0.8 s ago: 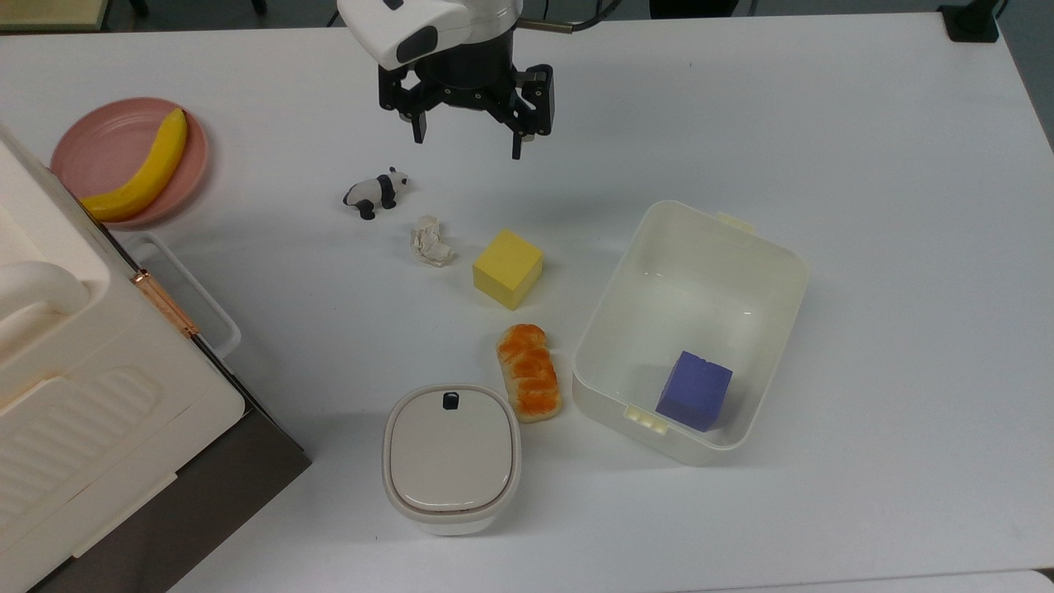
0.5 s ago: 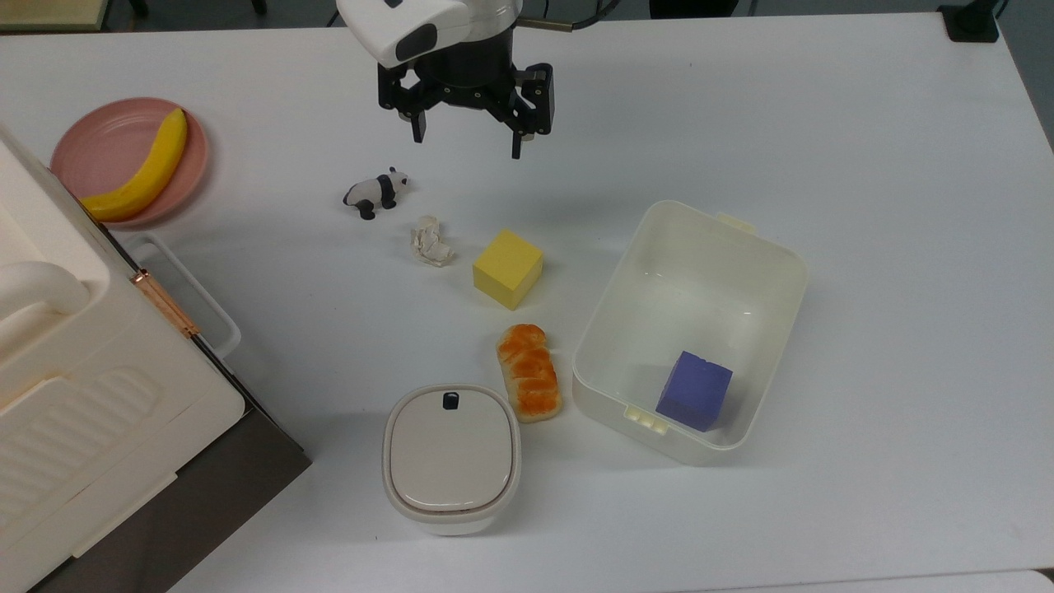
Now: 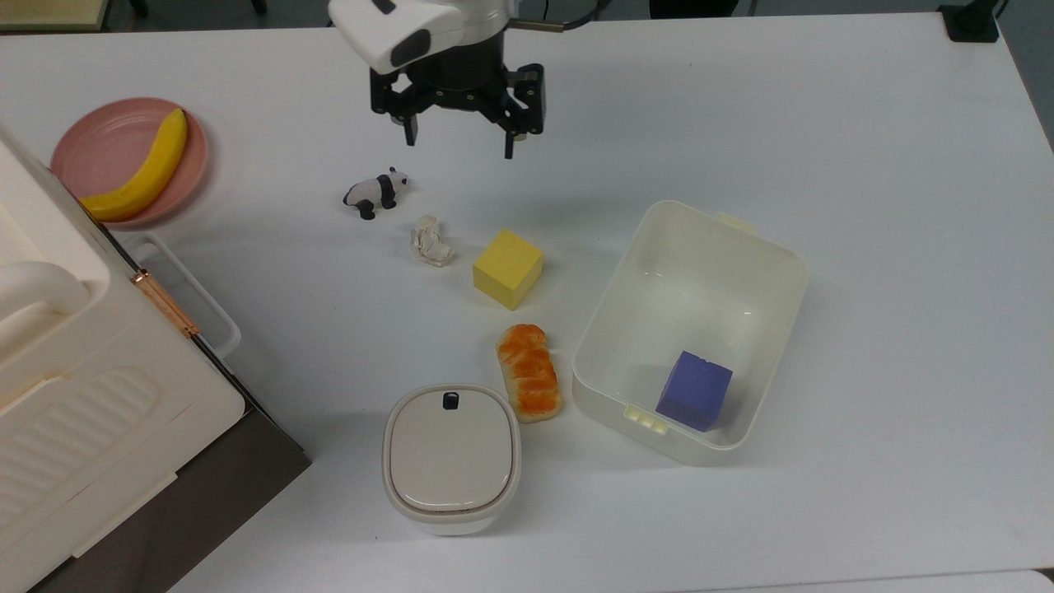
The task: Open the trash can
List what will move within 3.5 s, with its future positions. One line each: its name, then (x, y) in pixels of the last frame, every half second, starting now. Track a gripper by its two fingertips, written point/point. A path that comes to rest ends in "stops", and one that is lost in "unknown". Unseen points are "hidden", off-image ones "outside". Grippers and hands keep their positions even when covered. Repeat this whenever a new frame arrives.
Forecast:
gripper: (415, 142)/(504, 154) (398, 136)/(486, 144) (390, 156)/(479, 160) (412, 251)/(448, 252) (438, 348)/(439, 348) (430, 418)/(431, 419) (440, 425)/(441, 425) (366, 287)/(416, 294)

